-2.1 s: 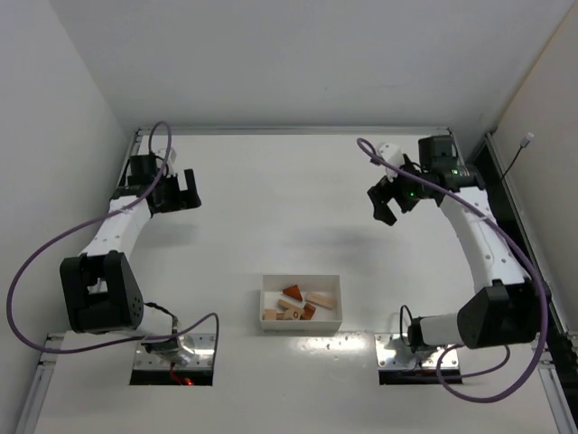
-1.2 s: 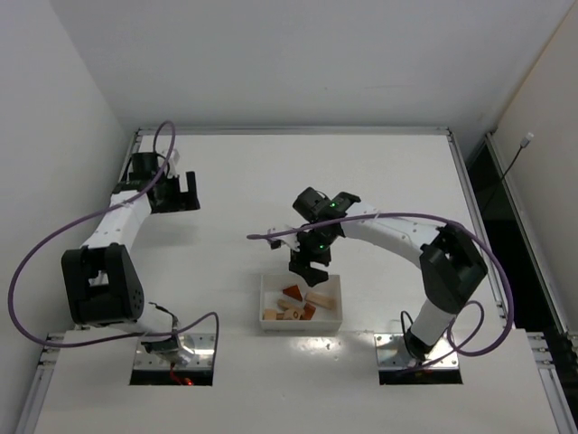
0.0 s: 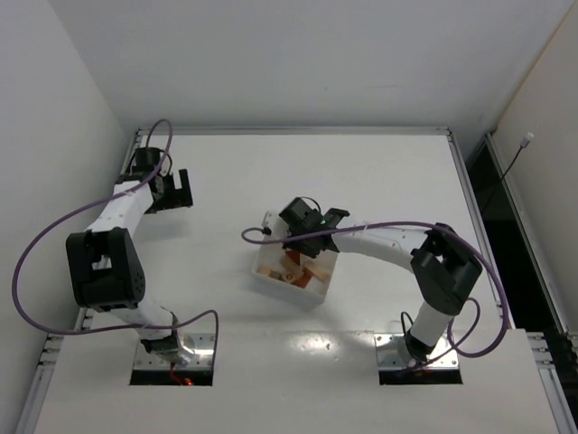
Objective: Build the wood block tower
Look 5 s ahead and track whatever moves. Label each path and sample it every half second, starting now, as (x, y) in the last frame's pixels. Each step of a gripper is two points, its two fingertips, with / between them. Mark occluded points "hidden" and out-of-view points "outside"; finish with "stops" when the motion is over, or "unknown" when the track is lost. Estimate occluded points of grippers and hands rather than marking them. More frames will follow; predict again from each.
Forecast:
white plastic bin: (295, 269) (300, 201) (298, 202) (295, 203) (294, 198) (297, 189) (308, 196) (320, 183) (328, 170) (356, 162) (395, 160)
red-brown triangular block: (293, 257) hidden hidden (221, 262) stops
red-brown arch block: (303, 279) hidden hidden (256, 256) stops
long light wood block: (317, 270) hidden hidden hidden hidden hidden (297, 272) stops
long light wood block: (291, 266) hidden hidden (259, 270) stops
brown rectangular wood block: (279, 277) hidden hidden hidden hidden hidden (279, 241) (276, 242) stops
small wood cube: (288, 277) hidden hidden hidden hidden hidden (282, 261) stops
small wood cube: (264, 270) hidden hidden hidden hidden hidden hidden hidden (318, 224) stops
robot's left gripper: (160, 210)/(190, 205) (155, 208)/(185, 202) (150, 210)/(181, 203) (150, 212)/(180, 203) (151, 213)/(180, 204) (153, 213)/(182, 204) (153, 213)/(182, 204) (155, 214)/(184, 205) (161, 198)/(190, 193) (180, 165)/(208, 167) (196, 157)/(222, 160)
robot's right gripper: (306, 248)/(306, 248) (313, 193)/(313, 193) (297, 189)/(297, 189) (289, 195)/(289, 195) (285, 191)/(285, 191) (295, 177)/(295, 177) (299, 184)/(299, 184) (313, 178)/(313, 178) (341, 126)/(341, 126) (375, 166)/(375, 166) (416, 159)/(416, 159)

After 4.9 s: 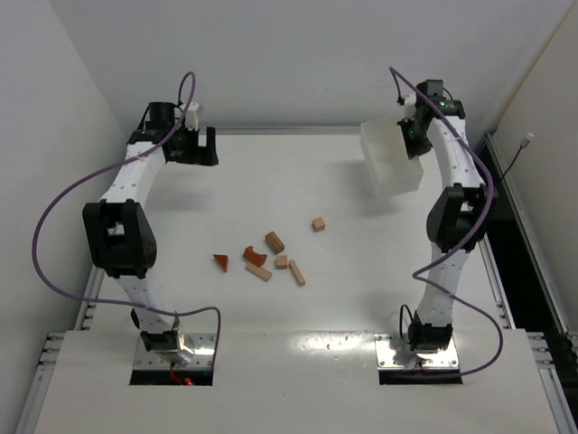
white plastic bin: (391, 157) (415, 170) (410, 174) stops
robot's left gripper: (194, 158)/(220, 161) (201, 162)/(226, 165) (201, 163)/(226, 166) (206, 187)/(230, 191) (252, 195)/(272, 215) (269, 233)/(276, 262) (282, 250)/(274, 275) (309, 248)/(298, 268) (305, 263)/(291, 278) (303, 269)/(288, 283) (307, 268)/(298, 276)
robot's right gripper: (411, 157)/(411, 157) (433, 170)/(433, 170) (420, 175)/(430, 175) (422, 179)/(439, 177) (367, 222)/(392, 203) (364, 231)/(385, 209) (409, 228)/(439, 219) (417, 234)/(448, 230) (423, 235)/(453, 233) (423, 240)/(453, 239) (422, 241)/(452, 239)

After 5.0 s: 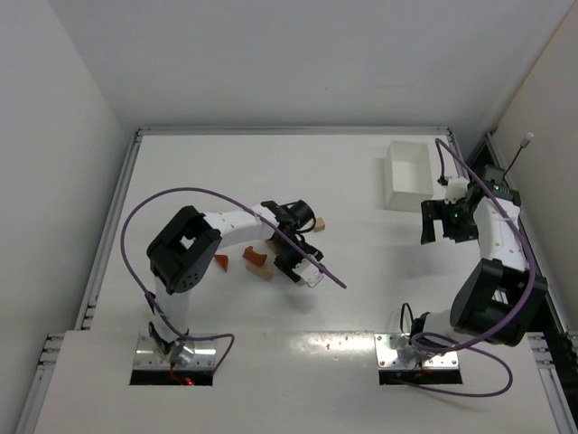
long light wood block: (297, 272) (302, 253) hidden (286, 220) (275, 245) (287, 249) (296, 208) (297, 198) (297, 203) (304, 223) (314, 223)
brown rectangular wood block: (275, 242) (275, 242) (275, 242) (274, 243) (268, 257) stops
robot's left gripper: (307, 268)/(298, 276) (308, 258)/(307, 260) (304, 199)/(304, 200) (287, 224)/(287, 226) (277, 250)/(277, 252) (290, 248)/(290, 250) (300, 199)/(301, 199) (301, 200)/(302, 199) (299, 201)/(300, 200) (306, 225)/(308, 225) (321, 224)/(322, 223)
robot's right gripper: (422, 241)/(452, 239) (420, 243)/(450, 241) (418, 235)/(446, 233) (418, 232)/(446, 230) (418, 232)/(446, 230) (417, 236)/(445, 235) (411, 229)/(438, 231) stops

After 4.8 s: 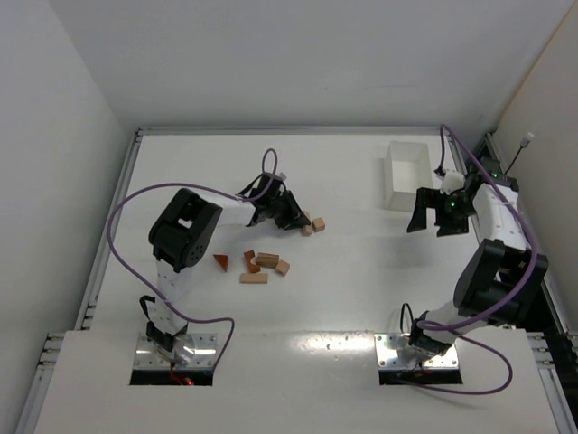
small wood cube: (318, 224) (331, 224) stops
robot's left gripper: (309, 225)/(311, 224) (317, 226)/(319, 225) (301, 222)/(303, 221) (304, 223)/(316, 214) (282, 220)/(302, 210) (250, 208)/(274, 215) (228, 252)/(229, 268) (237, 276)/(230, 297) (246, 273)/(243, 290) (252, 272)/(250, 286) (261, 281)/(260, 285)

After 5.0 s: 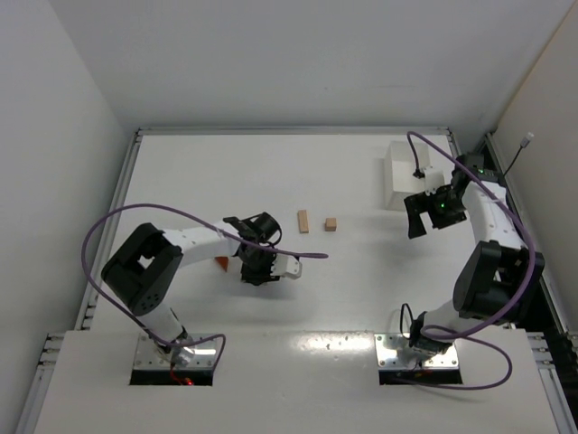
long light wood block: hidden hidden (263, 207) (273, 217) (280, 227) (288, 223) (291, 222) (287, 222) (283, 223) stops
robot's left gripper: (261, 281)/(260, 285) (242, 257)/(242, 262) (272, 201)/(276, 204) (275, 222)/(279, 223) (281, 225)/(286, 225) (290, 221)/(294, 220) (293, 219)/(297, 219) (290, 219)/(297, 218) (281, 218)/(288, 217) (272, 222)/(284, 221) (268, 221)/(268, 221)

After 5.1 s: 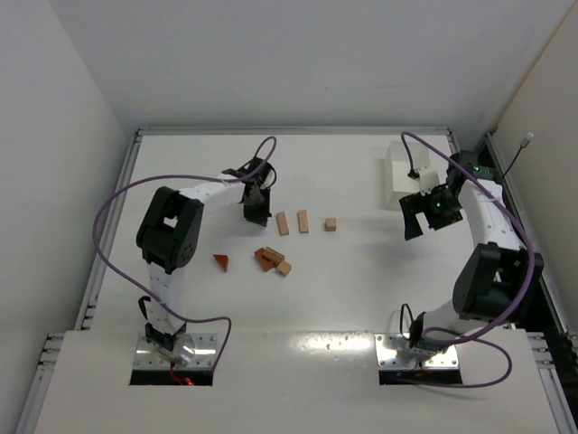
long light wood block: (282, 223) (282, 223) (287, 223) (291, 222) stops
robot's left gripper: (267, 225)/(267, 225) (276, 223)/(276, 223) (283, 227)/(283, 227) (288, 226)/(288, 226) (290, 223)/(290, 223) (291, 224)/(291, 224) (292, 224)/(292, 224) (268, 222)/(268, 222) (223, 196)/(249, 198) (206, 193)/(234, 195) (197, 189)/(225, 191)
robot's right gripper: (406, 237)/(431, 228) (405, 240)/(430, 230) (405, 241)/(430, 232) (405, 243)/(429, 234) (405, 243)/(429, 234) (405, 243)/(429, 234) (405, 243)/(429, 234) (404, 243)/(428, 234) (379, 221)/(399, 208) (332, 223)/(338, 199) (331, 230)/(332, 207)

